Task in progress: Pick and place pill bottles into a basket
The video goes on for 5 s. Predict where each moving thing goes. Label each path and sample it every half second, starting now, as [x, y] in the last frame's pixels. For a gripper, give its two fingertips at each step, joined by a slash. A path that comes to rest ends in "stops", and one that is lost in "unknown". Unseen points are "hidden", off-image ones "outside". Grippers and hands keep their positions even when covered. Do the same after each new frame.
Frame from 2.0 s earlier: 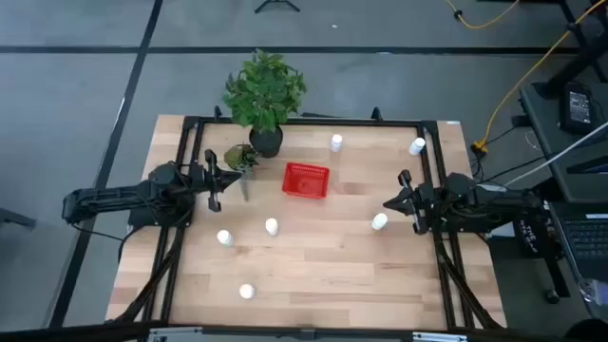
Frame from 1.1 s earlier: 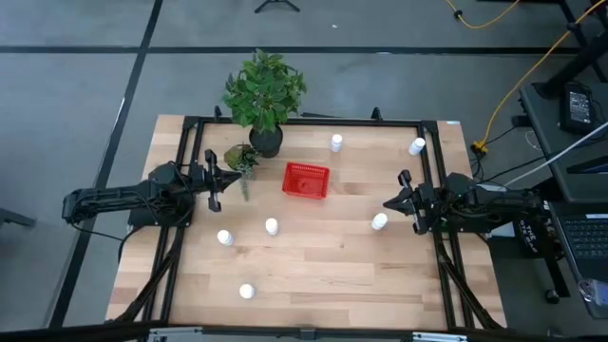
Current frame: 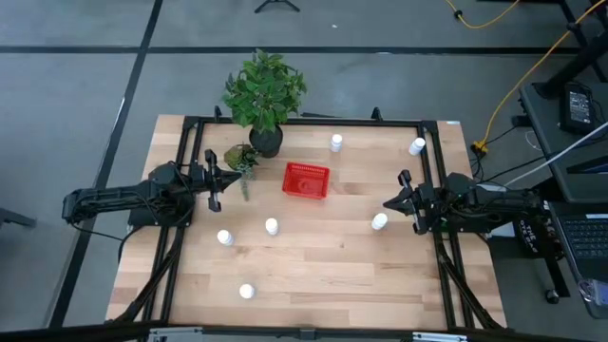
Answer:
robot's right gripper: [384, 207]/[384, 205] [384, 207]/[384, 205] [384, 207]/[384, 205] [384, 207]/[384, 205] [384, 207]/[384, 205] [384, 207]/[384, 205] [384, 207]/[384, 205] [383, 203]/[383, 202] [383, 199]/[383, 198] [381, 181]/[381, 181] [383, 168]/[383, 168]

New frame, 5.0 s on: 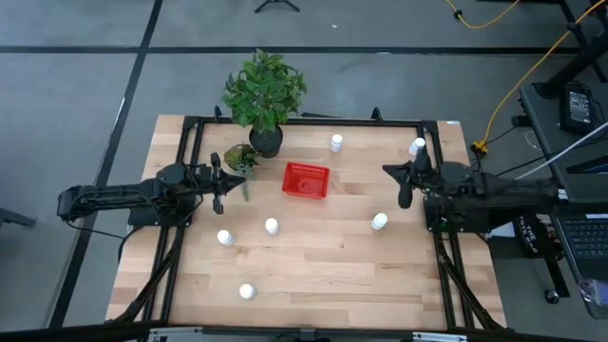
robot's left gripper: [246, 180]/[246, 180] [249, 174]/[249, 174] [262, 170]/[262, 171] stops
robot's right gripper: [383, 168]/[383, 168] [377, 166]/[377, 166] [379, 157]/[380, 157] [409, 155]/[410, 155] [418, 153]/[421, 153] [410, 149]/[424, 148] [409, 147]/[423, 148] [413, 141]/[426, 143] stops

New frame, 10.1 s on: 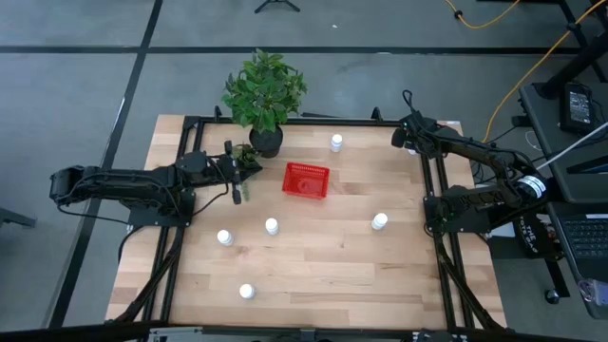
white pill bottle: [415, 146] [411, 146] hidden [357, 161] [348, 161] [333, 163] [320, 169] [319, 174] stops
robot's right gripper: [414, 143]/[422, 145] [407, 145]/[415, 145] [387, 149]/[394, 146] [359, 160]/[365, 154] [345, 166]/[349, 159] [333, 166]/[337, 159] [320, 171]/[322, 163] [320, 177]/[323, 169] stops

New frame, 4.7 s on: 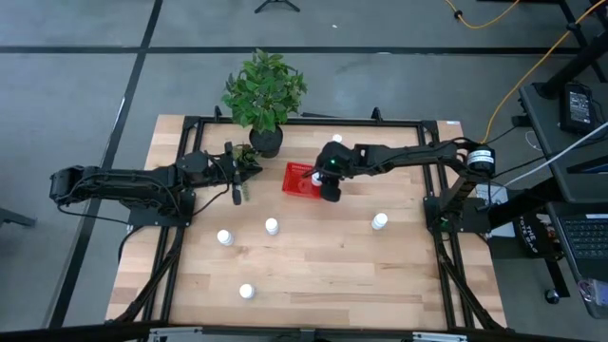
robot's right gripper: [319, 179]/[321, 172] [320, 179]/[322, 171] [321, 180]/[323, 173] [321, 180]/[323, 172] [321, 179]/[323, 172] [321, 180]/[323, 172] [321, 181]/[324, 172] [321, 183]/[325, 171] [319, 178]/[322, 166] [316, 168]/[317, 155] [326, 144]/[329, 131]

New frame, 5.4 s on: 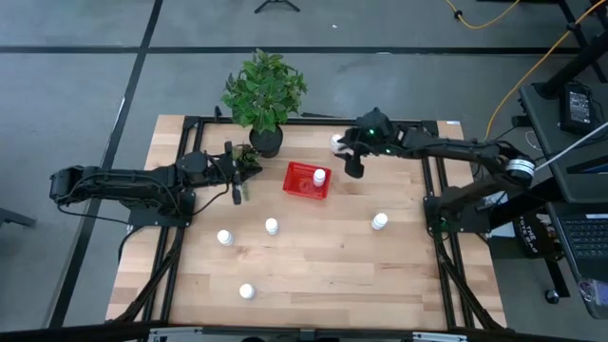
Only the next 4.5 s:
robot's right gripper: [336, 155]/[339, 142] [343, 158]/[347, 146] [342, 153]/[347, 142] [339, 147]/[345, 137] [336, 148]/[342, 138] [336, 147]/[343, 138] [336, 143]/[343, 134] stops

